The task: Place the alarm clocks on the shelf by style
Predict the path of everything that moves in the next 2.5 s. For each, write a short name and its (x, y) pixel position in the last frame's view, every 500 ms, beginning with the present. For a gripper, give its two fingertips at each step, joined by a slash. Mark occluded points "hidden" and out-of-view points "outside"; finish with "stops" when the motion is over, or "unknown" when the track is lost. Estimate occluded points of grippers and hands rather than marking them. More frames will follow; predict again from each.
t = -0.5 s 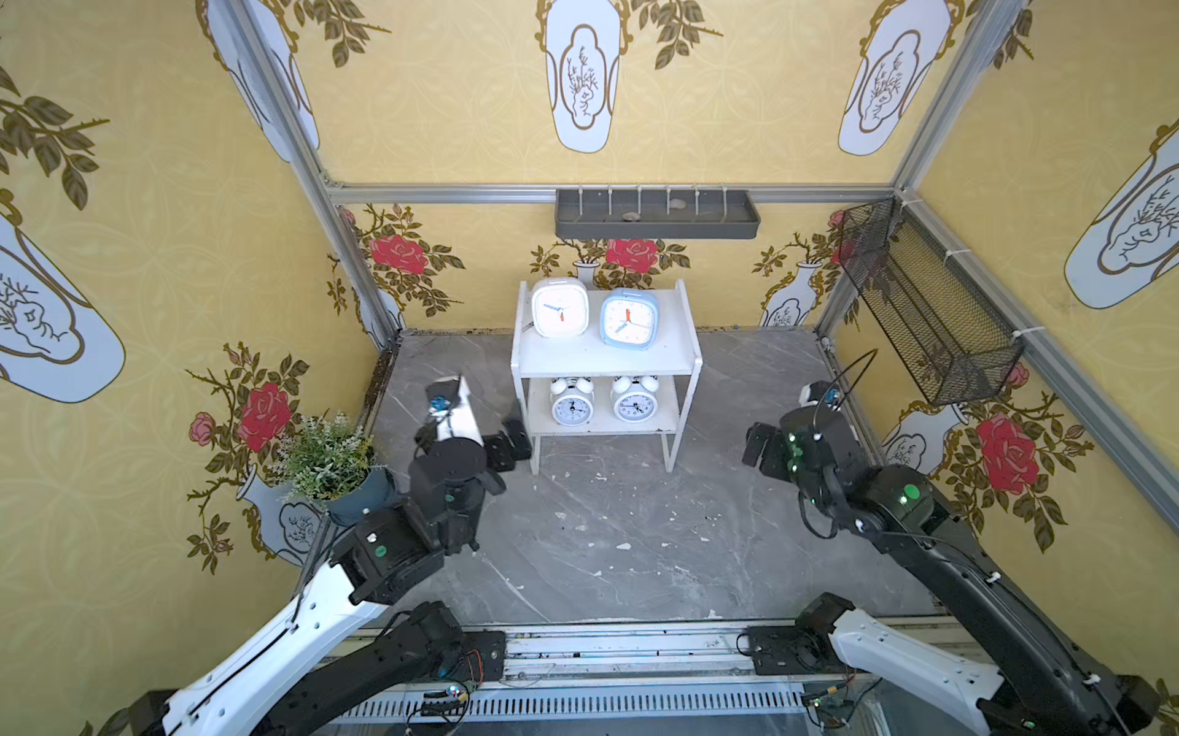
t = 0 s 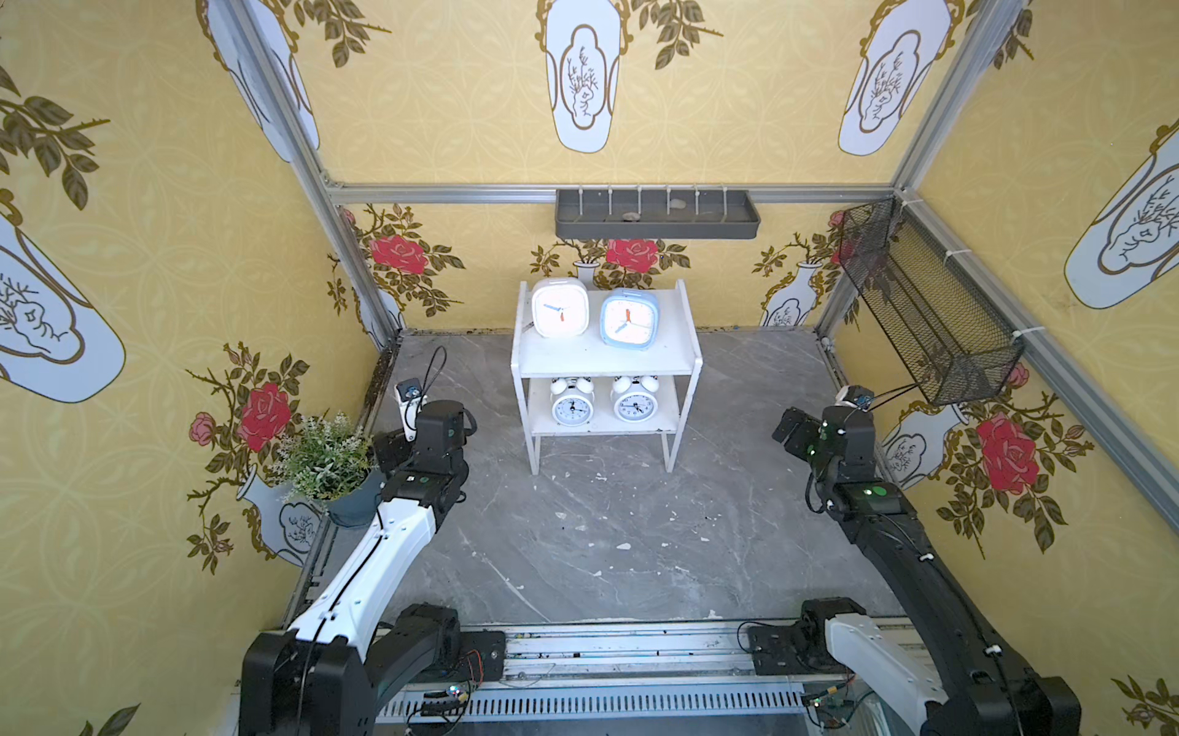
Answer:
robot's left gripper: (380, 434)/(433, 415) (378, 443)/(428, 423) (396, 459)/(446, 445) (414, 450)/(464, 443) stops
robot's right gripper: (788, 411)/(833, 435) (808, 466)/(853, 490) (791, 452)/(834, 470) (789, 444)/(832, 460) stops

